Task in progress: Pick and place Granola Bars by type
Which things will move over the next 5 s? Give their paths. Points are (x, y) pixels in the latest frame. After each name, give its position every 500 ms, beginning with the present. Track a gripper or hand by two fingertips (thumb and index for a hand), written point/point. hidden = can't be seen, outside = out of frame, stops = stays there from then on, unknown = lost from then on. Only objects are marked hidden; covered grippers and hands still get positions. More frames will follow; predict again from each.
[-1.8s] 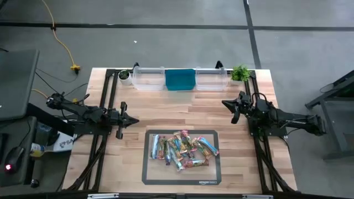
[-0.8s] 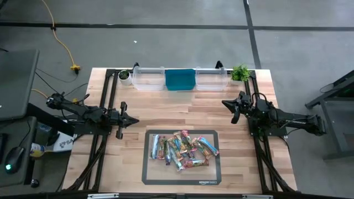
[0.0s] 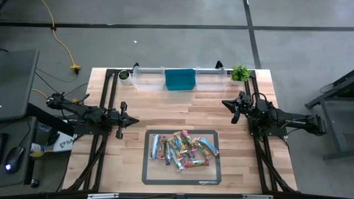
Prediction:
robot's right gripper: (222, 102)/(222, 102) (222, 102)/(222, 102) (222, 101)/(222, 101) (222, 101)/(222, 101) (227, 97)/(227, 97) (221, 98)/(221, 98) (217, 117)/(217, 117) (216, 133)/(216, 133) (211, 139)/(212, 137) (206, 137)/(208, 133) (205, 141)/(208, 137)

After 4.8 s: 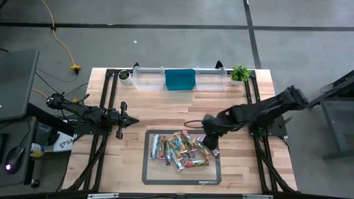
blue granola bar: (208, 146) (208, 146) (208, 146) (208, 146) (208, 146) (208, 146) (208, 146) (208, 146) (208, 146) (207, 147) (204, 136)
robot's right gripper: (207, 138)/(210, 134) (204, 141)/(207, 137) (206, 146)/(210, 141) (205, 145)/(209, 140) (205, 145)/(209, 139) (208, 146)/(212, 141) (206, 148)/(211, 144) (207, 149)/(211, 145) (208, 150)/(210, 147) (208, 150)/(209, 148) (204, 144)/(205, 143)

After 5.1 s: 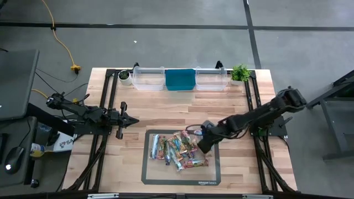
blue granola bar: (204, 135) (196, 108) (200, 94) (204, 81) (209, 68) (214, 71) (213, 73) (211, 77) (211, 81) (211, 83) (211, 85)
robot's right gripper: (203, 142)/(204, 141) (192, 110)/(193, 109) (198, 77)/(200, 77) (200, 64)/(202, 63) (206, 70)/(207, 69) (212, 75)/(213, 73) (213, 74)/(213, 72) (213, 80)/(213, 79) (212, 83)/(212, 82) (212, 84)/(212, 81) (210, 80)/(210, 76)

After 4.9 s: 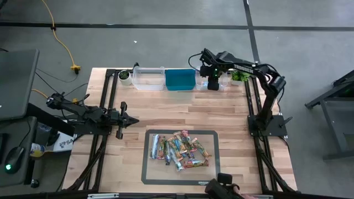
robot's right gripper: (211, 81)/(211, 77) (201, 84)/(202, 81) (195, 109)/(196, 107) (200, 136)/(202, 133) (201, 143)/(203, 140) (201, 147)/(204, 144) (200, 148)/(203, 144) (199, 152)/(205, 145) (199, 153)/(205, 146) stops

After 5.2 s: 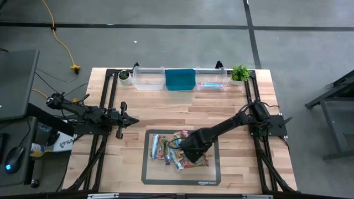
gold granola bar: (201, 148) (201, 148) (201, 148) (201, 148) (195, 142) (182, 123) (180, 90) (180, 68) (181, 63) (182, 66) (182, 69)
hand on the right: outside outside outside outside outside outside outside outside (197, 193)/(201, 187) (197, 190)/(201, 183) (196, 186)/(200, 179)
robot's right gripper: (200, 154)/(204, 150) (201, 152)/(204, 149) (202, 151)/(203, 150) (202, 150)/(203, 149) (197, 142)/(198, 141) (182, 118)/(182, 117) (183, 90)/(184, 89) (180, 68)/(181, 67) (178, 61)/(178, 60) (173, 66)/(174, 65) (178, 73)/(179, 72)

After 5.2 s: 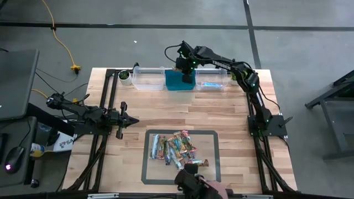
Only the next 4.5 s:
gold granola bar: (183, 70) (183, 75) (182, 78) (180, 80) stops
hand on the right: (196, 185)/(200, 178) (197, 188)/(201, 182) (196, 191)/(201, 185) (196, 192)/(200, 186) outside outside outside outside outside outside
robot's right gripper: (183, 73)/(183, 72) (185, 81)/(185, 80) (184, 81)/(184, 80) (184, 82)/(184, 80) (181, 81)/(182, 77) (185, 115)/(187, 111) (199, 143)/(201, 138) (199, 161)/(199, 155) (194, 168)/(193, 161) (198, 170)/(198, 161)

